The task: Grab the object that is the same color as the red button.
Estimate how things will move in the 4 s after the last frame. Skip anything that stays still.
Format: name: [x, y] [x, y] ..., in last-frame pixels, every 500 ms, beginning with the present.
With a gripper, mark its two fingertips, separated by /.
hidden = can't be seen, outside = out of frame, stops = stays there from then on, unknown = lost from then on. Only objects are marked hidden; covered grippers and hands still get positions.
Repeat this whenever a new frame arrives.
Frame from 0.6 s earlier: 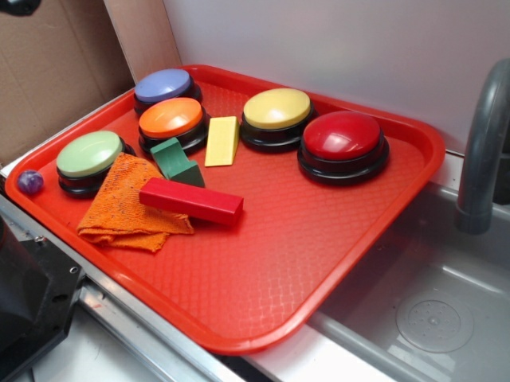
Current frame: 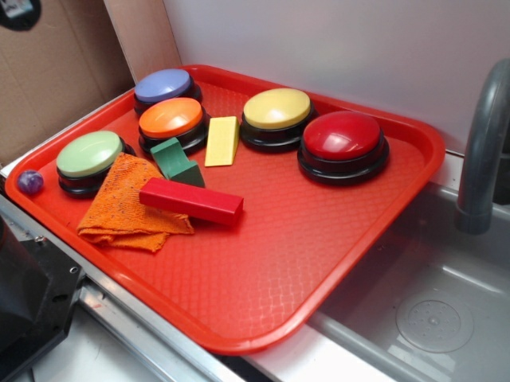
red rectangular block: [191, 201] [191, 201] [191, 201] [191, 201] [191, 201] [192, 202] [193, 202] [177, 180] [150, 146]
robot's right gripper: [4, 15]/[38, 29] [73, 32]/[84, 57] [160, 78]/[148, 114] [202, 125]/[186, 166] [236, 172]/[213, 211] [241, 193]/[220, 233] [241, 205]/[226, 235] [234, 204]/[223, 232] [191, 142]/[196, 164]

